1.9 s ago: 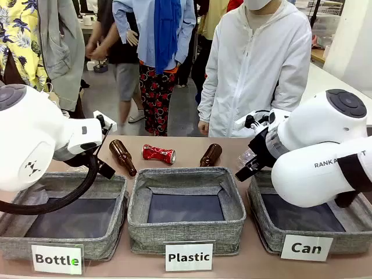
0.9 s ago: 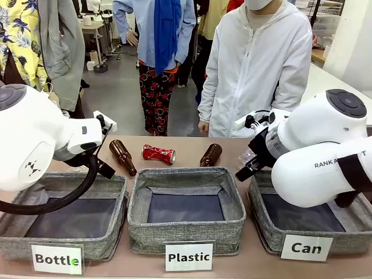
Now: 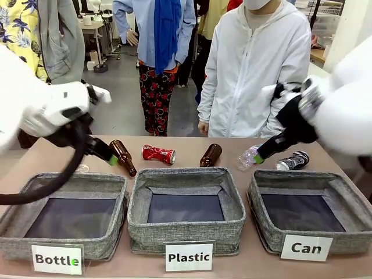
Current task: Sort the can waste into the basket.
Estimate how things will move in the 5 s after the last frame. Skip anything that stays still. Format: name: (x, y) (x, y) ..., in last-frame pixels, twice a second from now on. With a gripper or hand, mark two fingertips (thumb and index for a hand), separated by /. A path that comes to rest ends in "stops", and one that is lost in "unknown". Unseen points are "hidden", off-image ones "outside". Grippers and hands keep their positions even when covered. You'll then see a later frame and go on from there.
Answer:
small plastic bottle with pink label: (252, 157) (252, 157) (252, 157) (252, 157) (252, 157) (252, 157) (244, 148) (218, 165) (191, 199) (195, 203) (199, 208)
hand on the left: (207, 132)/(204, 135) (206, 131)/(204, 134) (206, 131)/(203, 134) (205, 130)/(202, 132) (203, 128)/(201, 131) (206, 129)/(203, 131) (210, 129)/(208, 132) (215, 129)/(212, 132) (218, 129)/(215, 132) (211, 128)/(208, 131) (204, 127)/(201, 130)
hand on the right: outside outside outside outside (241, 120)/(234, 119) (243, 137)/(245, 140) (239, 139)/(247, 146) (213, 157)/(223, 166) (184, 189)/(197, 200) outside outside
robot's left gripper: (114, 164)/(92, 153) (36, 122)/(19, 122) outside outside outside stops
robot's right gripper: (278, 151)/(255, 161) (338, 133)/(318, 128) outside outside outside (357, 147)/(328, 136) outside/(352, 138) outside outside (371, 158)/(347, 146) outside

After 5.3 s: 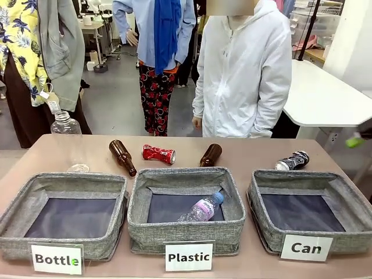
brown glass bottle: (210, 158) (210, 158) (210, 158) (210, 158) (210, 158) (207, 153) (197, 139) (141, 136) (101, 186) (101, 209) (100, 213)
hand on the left: (200, 127)/(197, 129) (199, 127)/(196, 129) (198, 127)/(195, 129) (187, 129)/(184, 133) (211, 138)/(203, 142) (219, 144)/(202, 148) (204, 123)/(187, 133) (154, 119)/(136, 127) (117, 162)/(97, 166) (113, 186)/(97, 192) (137, 126)/(129, 131)
robot's right gripper: outside/(346, 144) (331, 145)/(302, 141) (330, 148)/(301, 143) (317, 153)/(290, 148) (315, 159)/(289, 153) (307, 161)/(286, 148) (308, 162)/(287, 148) (305, 169)/(283, 157) (305, 170)/(283, 158) (306, 171)/(285, 159) (296, 168)/(291, 165)

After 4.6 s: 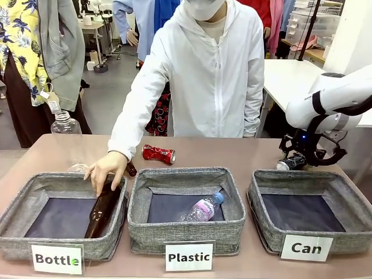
brown glass bottle: (123, 157) (123, 157) (123, 157) (123, 157) (123, 157) (123, 157) (123, 157) (123, 157) (123, 157) (123, 157) (112, 163)
crushed black can: (292, 162) (294, 160) (305, 143) (327, 159) (339, 177) (329, 180) (319, 191) (309, 204) (298, 217) (296, 219) (296, 219)
hand on the left: (113, 189)/(98, 196) (142, 110)/(137, 115) (192, 136)/(188, 138) (196, 131)/(193, 134) (195, 130)/(192, 132) (195, 132)/(192, 134) (185, 128)/(182, 131) (173, 124)/(171, 126) (161, 119)/(159, 121) (140, 135)/(128, 139) (123, 150)/(105, 153)
robot's right gripper: (305, 171)/(285, 160) (299, 168)/(289, 163) (307, 149)/(297, 144) (320, 148)/(308, 146) (328, 180)/(324, 186) (312, 184)/(319, 193) (312, 175)/(324, 192) (312, 172)/(324, 191) (318, 171)/(319, 174) (309, 161)/(300, 140) (295, 151)/(288, 124)

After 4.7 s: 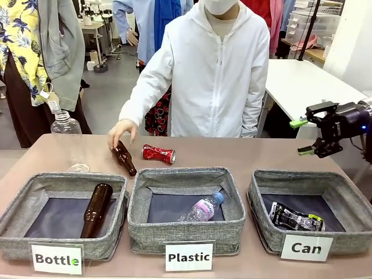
brown glass bottle: (123, 157) (106, 167) (89, 177) (81, 189) (78, 201) (76, 211) stops
hand on the left: (131, 143)/(115, 148) (118, 155)/(98, 157) (104, 168)/(82, 166) (108, 162)/(88, 161) (122, 145)/(110, 146) (138, 131)/(132, 134) (160, 130)/(156, 133) (182, 129)/(180, 131) (188, 128)/(185, 131) (191, 130)/(188, 132) (195, 134)/(192, 136)
robot's left gripper: outside outside outside outside outside outside outside outside (29, 152)/(17, 156) (134, 181)/(112, 166) (121, 165)/(99, 153)

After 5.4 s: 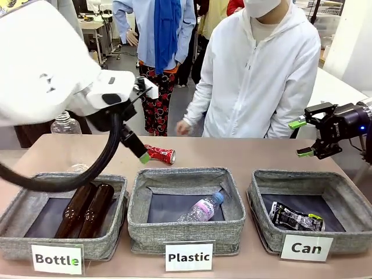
small plastic bottle with pink label: (201, 210) (201, 210) (201, 210) (201, 210) (201, 210) (202, 210) (205, 211) (207, 211) stops
large clear plastic bottle: (71, 143) (71, 143) (71, 143) (90, 129) (140, 127) (173, 180) (184, 197) (183, 199) (181, 201) stops
hand on the left: (186, 132)/(181, 134) (130, 110)/(122, 113) (86, 117)/(75, 112) (92, 99)/(85, 96) (142, 86)/(134, 86) (191, 138)/(183, 140) (216, 163)/(210, 164) (208, 145)/(203, 147) (199, 127)/(197, 130) (199, 126)/(198, 129) (202, 129)/(200, 132)
robot's left gripper: (146, 160)/(131, 143) (147, 152)/(143, 137) (37, 163)/(45, 144) outside outside (81, 114)/(69, 122) (35, 107)/(30, 117) (44, 121)/(35, 125) (145, 148)/(137, 138) (151, 140)/(145, 128) (151, 140)/(145, 128)

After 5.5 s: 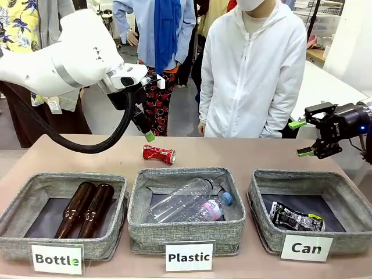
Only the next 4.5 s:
crushed red can: (159, 155) (159, 155) (159, 155) (159, 155) (159, 155) (159, 155) (155, 144) (149, 126) (133, 135) (124, 150)
hand on the left: (204, 133)/(202, 135) (213, 134)/(210, 137) (213, 134)/(210, 137) (209, 134)/(206, 136) stops
robot's left gripper: (152, 141)/(144, 129) (156, 144)/(149, 133) (155, 141)/(154, 126) (160, 151)/(167, 137) (155, 163)/(164, 151) (158, 161)/(160, 159) (157, 159)/(158, 158) (152, 132)/(153, 128) (130, 149)/(132, 143) (127, 156)/(130, 150)

